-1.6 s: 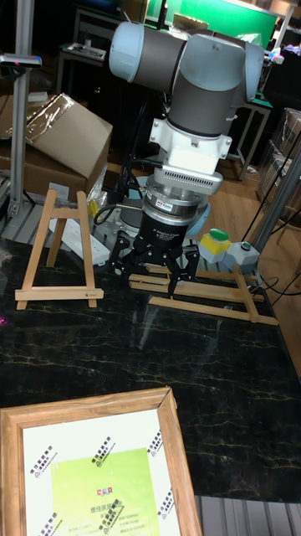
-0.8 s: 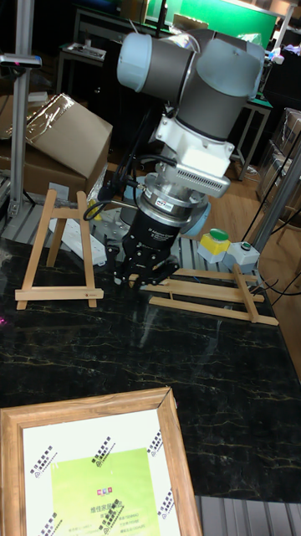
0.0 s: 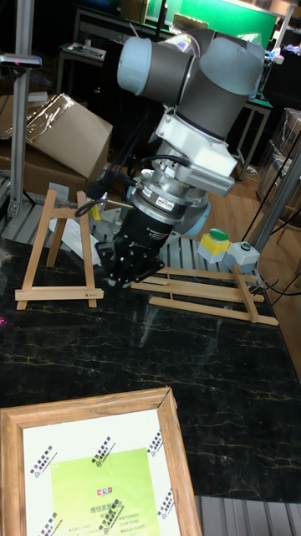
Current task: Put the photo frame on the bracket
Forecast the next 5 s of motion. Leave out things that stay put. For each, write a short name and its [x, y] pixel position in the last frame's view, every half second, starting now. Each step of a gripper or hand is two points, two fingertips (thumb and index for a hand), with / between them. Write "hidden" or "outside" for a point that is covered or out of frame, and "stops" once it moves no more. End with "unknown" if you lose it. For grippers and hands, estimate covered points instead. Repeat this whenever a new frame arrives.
black two-finger gripper: [113, 297]/[117, 298] [115, 324]/[118, 322] [118, 347]/[119, 341] [116, 347]/[117, 342] [115, 350]/[117, 347] [116, 355]/[119, 355] [115, 360]/[121, 366] [109, 368]/[128, 388] [111, 372]/[131, 393] [112, 372]/[131, 393] [110, 372]/[127, 392]

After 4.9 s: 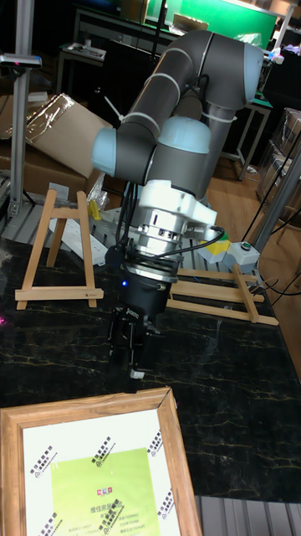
black two-finger gripper: [111, 372]/[129, 392] [106, 373]/[121, 394] [100, 375]/[114, 397] [94, 377]/[107, 399] [91, 385]/[103, 407] [88, 392]/[100, 416] [89, 401]/[100, 425] [90, 409]/[102, 433] [89, 411]/[99, 435] [88, 413]/[98, 437] [88, 414]/[98, 438]

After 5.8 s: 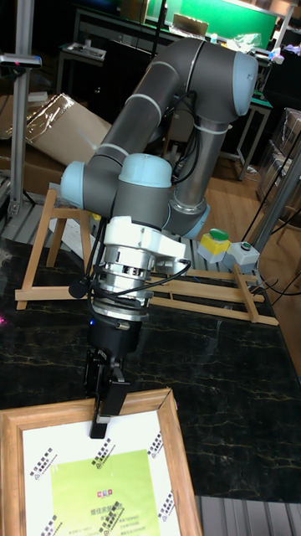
wooden photo frame: [106, 524] [107, 525] [105, 527] [104, 528] [102, 529] [97, 526] [95, 511] [95, 493] [95, 458] [94, 423] [87, 400]
black two-finger gripper: [90, 419]/[97, 437] [93, 426]/[97, 436] [91, 427]/[94, 436] [89, 428]/[92, 436] [87, 428]/[89, 435] [83, 419]/[84, 426] [86, 400]/[86, 407] [89, 382]/[89, 388] [92, 351]/[92, 356] [96, 323]/[95, 327] [98, 306]/[97, 309]

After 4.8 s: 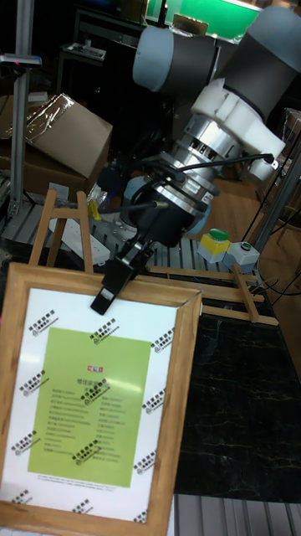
wooden photo frame: [88, 404] [83, 387] [77, 373] [80, 383] [83, 393] [87, 398] [92, 381] [96, 367] [95, 332] [95, 296] [91, 275]
switch box with red button: hidden hidden hidden hidden hidden hidden hidden hidden hidden [95, 415] [97, 409]
white paper sheets: [102, 523] [103, 522] [103, 520] [103, 517] [102, 515] [102, 512] [101, 512] stops
black two-finger gripper: [98, 309]/[97, 312] [96, 297]/[95, 300] [93, 286]/[92, 289] [94, 295]/[93, 298] [95, 304]/[94, 308] [97, 308]/[96, 312] [104, 292]/[103, 295] [109, 278]/[108, 281] [109, 248]/[108, 250] [109, 218]/[109, 220] [106, 202]/[105, 203]

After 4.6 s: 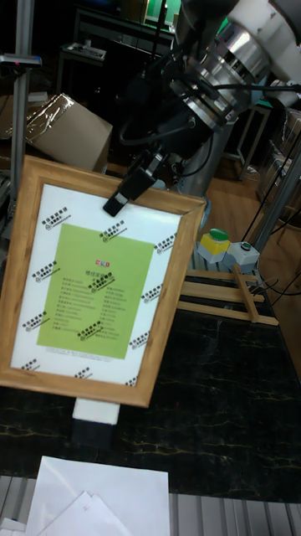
wooden photo frame: [95, 289] [91, 272] [86, 255] [81, 240] [76, 225] [76, 227] [81, 238] [89, 249] [88, 242] [94, 238] [102, 236]
wooden easel bracket: hidden hidden hidden hidden [62, 253] [62, 253] [62, 253] hidden [105, 281] stops
folded wooden easel: [207, 293] [207, 293] [207, 293] [207, 293] [207, 293] [207, 293] [207, 293] [207, 293] [207, 293] [210, 295] [213, 297]
switch box with red button: [95, 415] [97, 407] [98, 401] [97, 403] [96, 406] stops
black two-finger gripper: [109, 212]/[109, 213] [105, 199]/[104, 201] [100, 187]/[100, 188] [93, 177]/[93, 178] [86, 167]/[87, 168] [86, 169]/[87, 171] [90, 178]/[90, 180] [95, 186]/[96, 188] [96, 179]/[96, 180] [102, 176]/[102, 177] [109, 174]/[109, 175]
hand on the left: outside outside outside outside outside outside [203, 319]/[190, 308] [122, 307]/[110, 298] [150, 314]/[141, 312] [186, 330]/[177, 328] [223, 347]/[214, 346]

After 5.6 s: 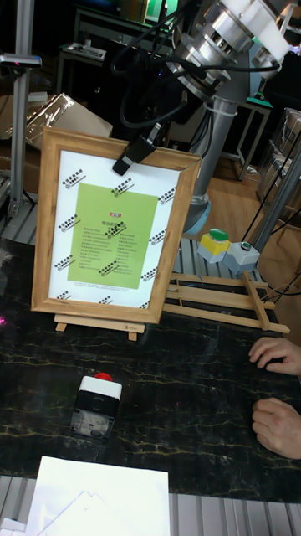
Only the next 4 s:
wooden photo frame: [111, 234] [111, 234] [112, 235] [112, 235] [112, 236] [111, 236] [110, 238] [109, 239] [108, 240]
black two-finger gripper: [117, 171]/[117, 173] [118, 172]/[118, 173] [118, 172]/[118, 174] [119, 173]/[119, 174] [118, 173]/[118, 175] [118, 175]/[118, 176] [118, 176]/[118, 178] [117, 178]/[117, 180] [117, 179]/[117, 181]

